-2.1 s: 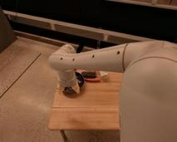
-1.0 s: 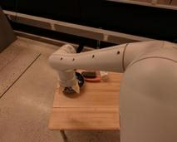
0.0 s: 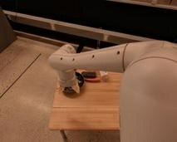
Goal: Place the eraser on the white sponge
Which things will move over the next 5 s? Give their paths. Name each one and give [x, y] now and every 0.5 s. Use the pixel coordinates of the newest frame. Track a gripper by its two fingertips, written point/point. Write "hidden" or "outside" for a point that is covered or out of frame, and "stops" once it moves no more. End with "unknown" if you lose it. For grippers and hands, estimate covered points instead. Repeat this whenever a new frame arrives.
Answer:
robot's right gripper: [61, 93]/[78, 91] [60, 91]/[78, 90] [62, 84]/[79, 86] [62, 83]/[79, 87] [62, 83]/[79, 87] [62, 88]/[80, 87] [63, 98]/[78, 87] [56, 102]/[69, 86] [56, 101]/[68, 86] [50, 99]/[58, 82] [52, 103]/[55, 85]

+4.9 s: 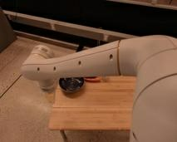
robot's right gripper: [52, 103]/[55, 84] [53, 104]/[54, 85] [67, 91]/[69, 76] [77, 84]/[77, 70] [79, 82]/[79, 68] [85, 77]/[85, 64] [88, 74]/[88, 62] [91, 71]/[91, 59] [91, 72]/[91, 61] [87, 75]/[87, 64] [90, 76]/[90, 66]

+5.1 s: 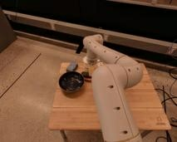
black rectangular eraser: [89, 75] [89, 75] [89, 75] [89, 75] [89, 75] [89, 75] [89, 74] [88, 68] [85, 58] [80, 51] [82, 51]
robot's right gripper: [91, 75]/[91, 66] [89, 75]/[90, 66] [88, 77]/[89, 69] [88, 78]/[89, 70] [87, 78]/[87, 72] [87, 75]/[87, 74] [87, 75]/[87, 74] [87, 65]/[87, 65] [83, 57]/[83, 56] [79, 51]/[79, 50] [80, 51]/[80, 50]

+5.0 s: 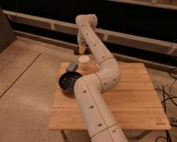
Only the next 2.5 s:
black rectangular eraser: [82, 51] [92, 51] [97, 52] [84, 47] [84, 47] [99, 50]
robot's right gripper: [80, 51]/[80, 50] [93, 51]/[93, 51] [91, 52]/[91, 51] [83, 47]/[83, 46] [83, 46]/[83, 45] [103, 51]/[103, 50]

